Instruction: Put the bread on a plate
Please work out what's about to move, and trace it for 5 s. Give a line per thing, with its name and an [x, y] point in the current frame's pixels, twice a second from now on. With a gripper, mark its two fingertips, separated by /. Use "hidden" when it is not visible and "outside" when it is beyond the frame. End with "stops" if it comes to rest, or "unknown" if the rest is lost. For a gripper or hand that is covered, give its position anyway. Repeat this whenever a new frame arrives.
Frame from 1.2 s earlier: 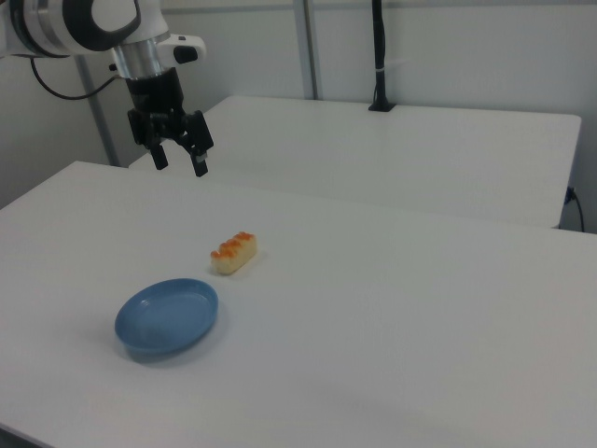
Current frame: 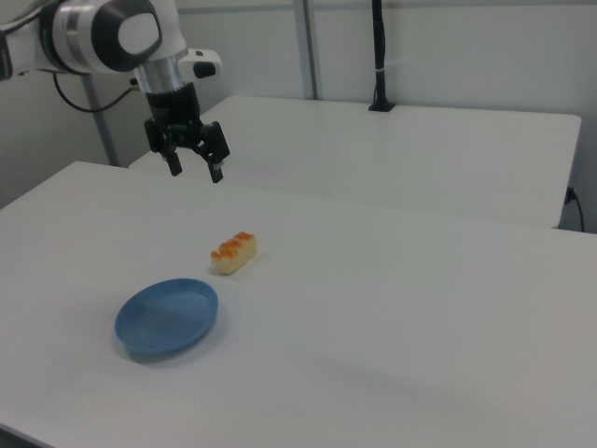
toasted bread: [234, 253] [234, 253] [234, 253] [232, 249] [228, 242] [224, 234] [204, 260] [180, 294] [172, 308] stops
gripper: [220, 181]/[183, 175] [241, 201]/[205, 195] [260, 233]/[228, 225] [254, 249]/[225, 240] [250, 256]/[233, 250] [244, 234]/[230, 229] [211, 260]/[196, 255] [197, 293]/[181, 287] [187, 312]/[169, 306] [193, 307]/[166, 298] [195, 259]/[162, 249]

